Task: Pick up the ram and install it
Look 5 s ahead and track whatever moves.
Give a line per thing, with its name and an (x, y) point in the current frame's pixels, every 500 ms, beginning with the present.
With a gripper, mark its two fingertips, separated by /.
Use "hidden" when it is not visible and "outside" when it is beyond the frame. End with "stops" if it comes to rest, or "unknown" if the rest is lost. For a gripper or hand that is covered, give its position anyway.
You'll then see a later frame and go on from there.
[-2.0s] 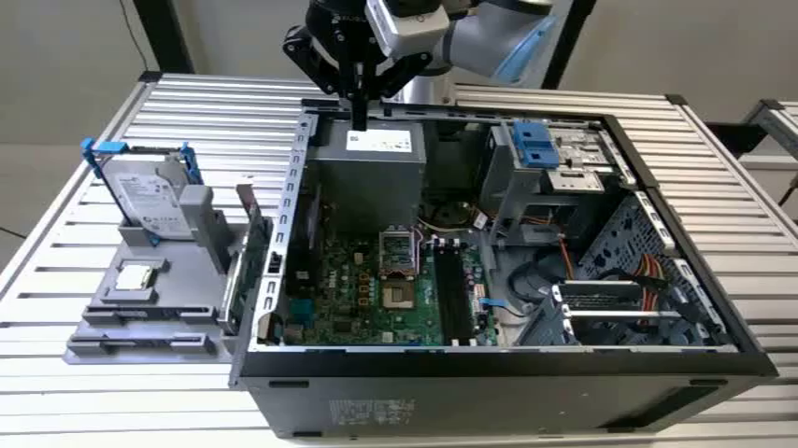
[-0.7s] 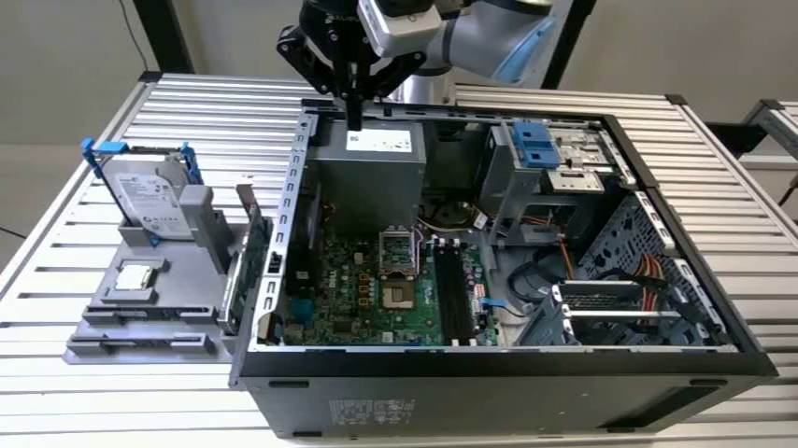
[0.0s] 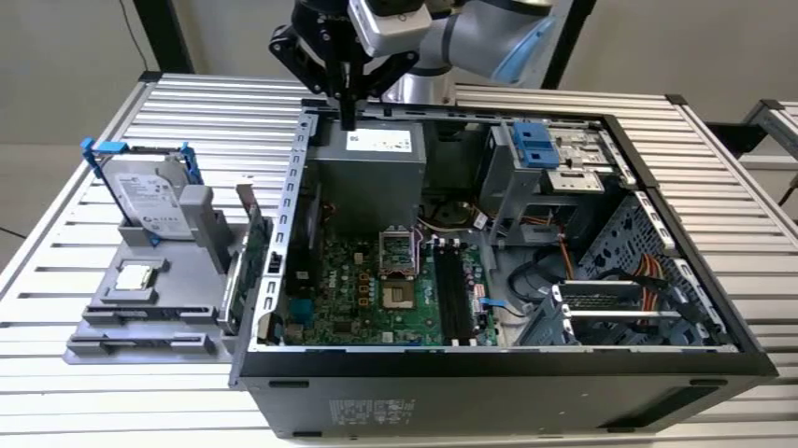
gripper: (350, 124)/(350, 124) (346, 124)/(346, 124) (342, 124)/(342, 124) (338, 123)/(338, 123) (334, 123)/(334, 123) (330, 123)/(330, 123) (326, 123)/(326, 123) (322, 123)/(322, 123) (317, 123)/(317, 123) stops

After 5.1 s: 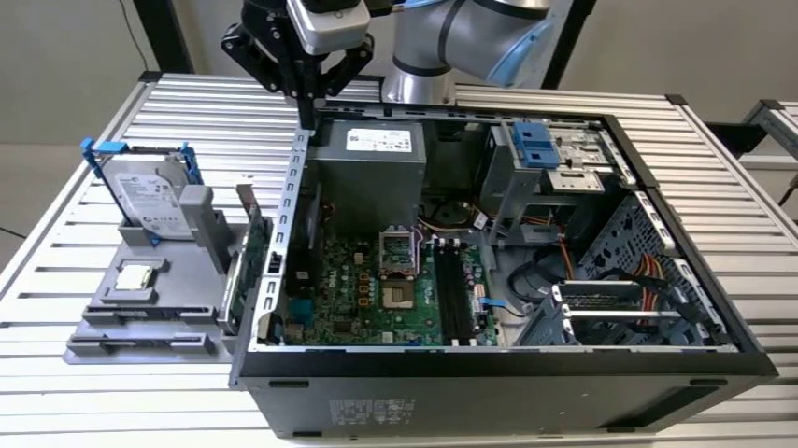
gripper: (311, 123)/(311, 123) (310, 123)/(310, 123) (309, 123)/(309, 123) (307, 122)/(307, 122) (305, 122)/(305, 122) (303, 122)/(303, 122) (299, 122)/(299, 122) (295, 122)/(295, 122) (291, 122)/(291, 122) stops

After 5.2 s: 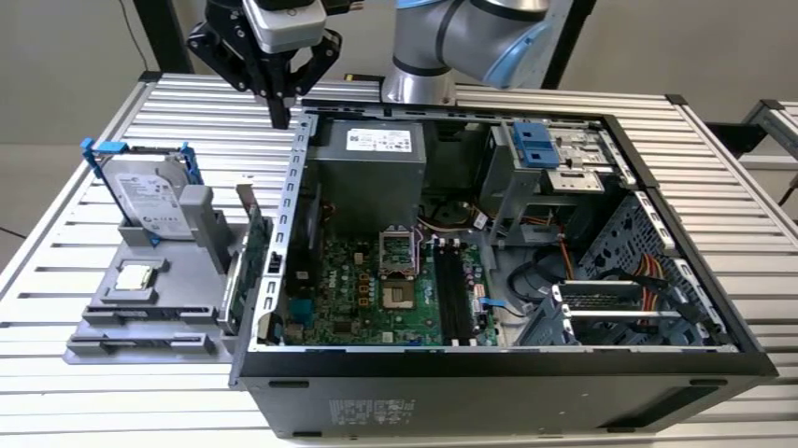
gripper: (283, 122)/(283, 122) (281, 122)/(281, 122) (278, 122)/(278, 122) (276, 122)/(276, 122) (273, 121)/(273, 121) (271, 121)/(271, 121) (268, 121)/(268, 121) (266, 121)/(266, 121) stops

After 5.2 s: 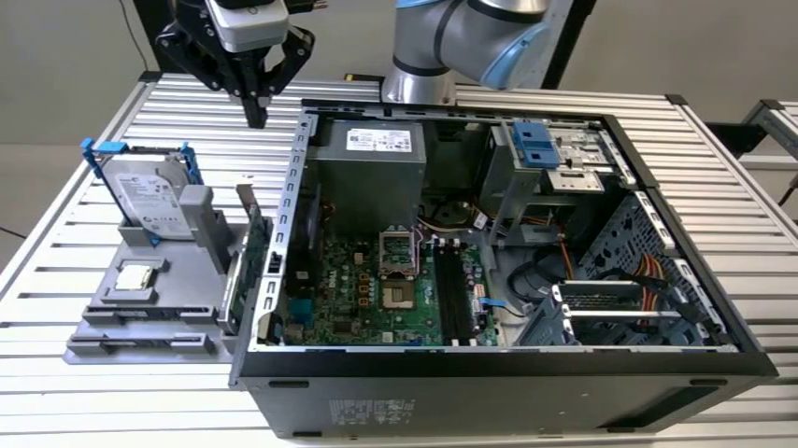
gripper: (259, 121)/(259, 121) (255, 121)/(255, 121) (252, 121)/(252, 121) (248, 121)/(248, 121) (244, 121)/(244, 121) (241, 120)/(241, 120) (237, 120)/(237, 120) (234, 120)/(234, 120) (231, 120)/(231, 120) (227, 120)/(227, 120) (223, 120)/(223, 120)

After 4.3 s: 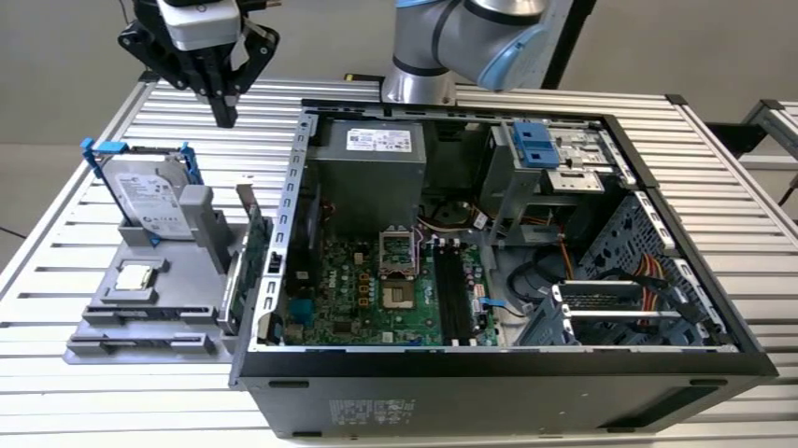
gripper: (229, 120)/(229, 120) (225, 120)/(225, 120) (220, 120)/(220, 120) (214, 120)/(214, 120) (206, 119)/(206, 119) (196, 119)/(196, 119) (183, 120)/(183, 120) (171, 121)/(171, 121) (161, 122)/(161, 122) (152, 122)/(152, 122) (144, 122)/(144, 122)

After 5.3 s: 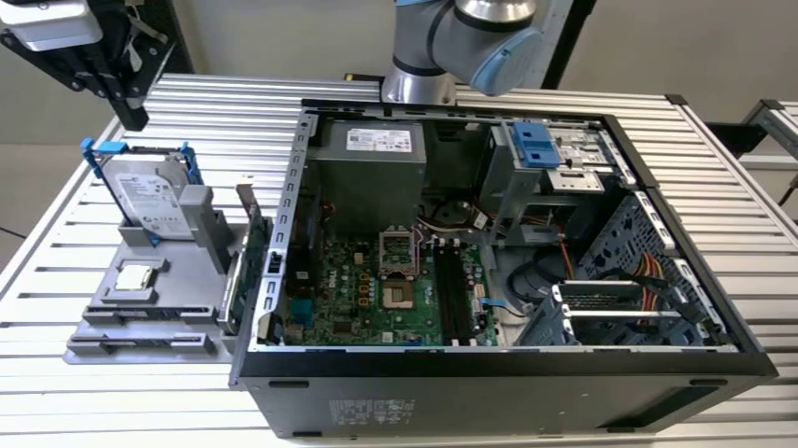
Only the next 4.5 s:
gripper: (139, 122)/(139, 122) (132, 123)/(132, 123) (127, 124)/(127, 124) (123, 125)/(123, 125) (119, 126)/(119, 126) (116, 126)/(116, 126) (112, 127)/(112, 127) (109, 128)/(109, 128) stops

